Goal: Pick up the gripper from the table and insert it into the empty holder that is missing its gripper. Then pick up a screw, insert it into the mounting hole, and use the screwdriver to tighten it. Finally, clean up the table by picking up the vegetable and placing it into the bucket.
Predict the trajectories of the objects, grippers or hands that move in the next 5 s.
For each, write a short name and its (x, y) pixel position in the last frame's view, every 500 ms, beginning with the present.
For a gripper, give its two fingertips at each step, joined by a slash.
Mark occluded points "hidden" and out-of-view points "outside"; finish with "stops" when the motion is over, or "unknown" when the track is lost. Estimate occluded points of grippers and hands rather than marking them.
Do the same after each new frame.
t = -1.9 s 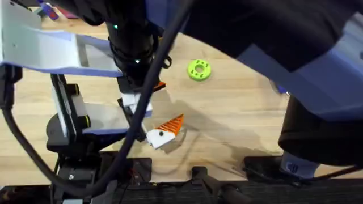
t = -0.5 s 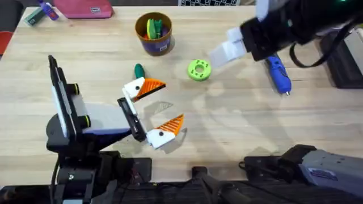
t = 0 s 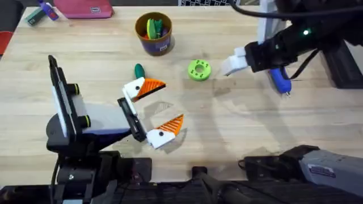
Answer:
blue electric screwdriver: (277, 70) (277, 70) (277, 70) (277, 70) (277, 70) (277, 70) (277, 70) (278, 70) (273, 65) (271, 15) (260, 2)
left gripper: (166, 84)/(183, 114) (169, 91)/(179, 107) (173, 97)/(174, 99) stops
right gripper: (225, 75)/(227, 73) (225, 72)/(227, 69) (225, 68)/(227, 66) (246, 63)/(262, 61) (267, 58)/(297, 56) (264, 62)/(297, 58) (263, 69)/(287, 63) (268, 67)/(285, 64) (264, 60)/(280, 58) outside outside

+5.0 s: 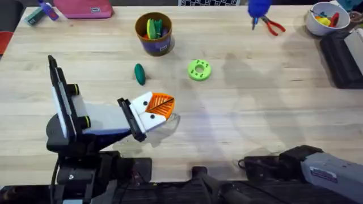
blue electric screwdriver: (260, 2) (219, 7) (177, 20) (136, 36) (103, 49) (105, 48) (106, 47) (105, 43) (106, 47) (107, 53) (107, 50)
right gripper: outside outside outside outside (97, 70)/(100, 29) (100, 66)/(103, 29) (102, 63)/(105, 28) (100, 60)/(102, 25) (100, 63)/(103, 30) (102, 68)/(104, 36) (102, 65)/(104, 31)

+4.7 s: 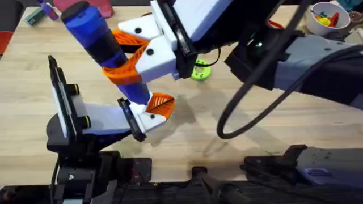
blue electric screwdriver: (108, 55) (106, 47) (104, 38) (115, 34) (181, 43) (247, 52) (244, 62) stops
left gripper: (173, 97)/(174, 99) (173, 97)/(174, 99) (173, 97)/(174, 99) (173, 97)/(174, 99) (173, 97)/(174, 99) (173, 97)/(174, 99) (173, 97)/(175, 100) (171, 93)/(177, 104) (158, 78)/(179, 106) (131, 61)/(161, 79) (119, 58)/(149, 67)
right gripper: (103, 69)/(104, 37) (101, 63)/(104, 26) (99, 56)/(103, 16) (110, 51)/(115, 10) (171, 54)/(177, 25) (233, 56)/(240, 41) (233, 68)/(240, 54) (231, 61)/(241, 44) (228, 19)/(247, 5) outside (244, 66)/(244, 61)

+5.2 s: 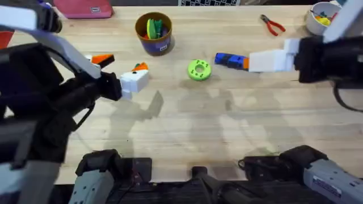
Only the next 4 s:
dark green toy cucumber: (140, 74) (140, 74) (140, 74) (136, 62) (128, 32) (123, 8) (140, 24) (142, 27) (143, 27)
left gripper: (113, 57)/(144, 63) (112, 60)/(144, 63) (115, 68)/(148, 68) (121, 65)/(149, 64) (118, 34)/(137, 33) (118, 8)/(130, 7) (132, 24)/(148, 23) (125, 25)/(155, 23) (115, 19)/(149, 17)
right gripper: (244, 66)/(244, 61) (247, 74)/(247, 70) (249, 79)/(249, 75) stops

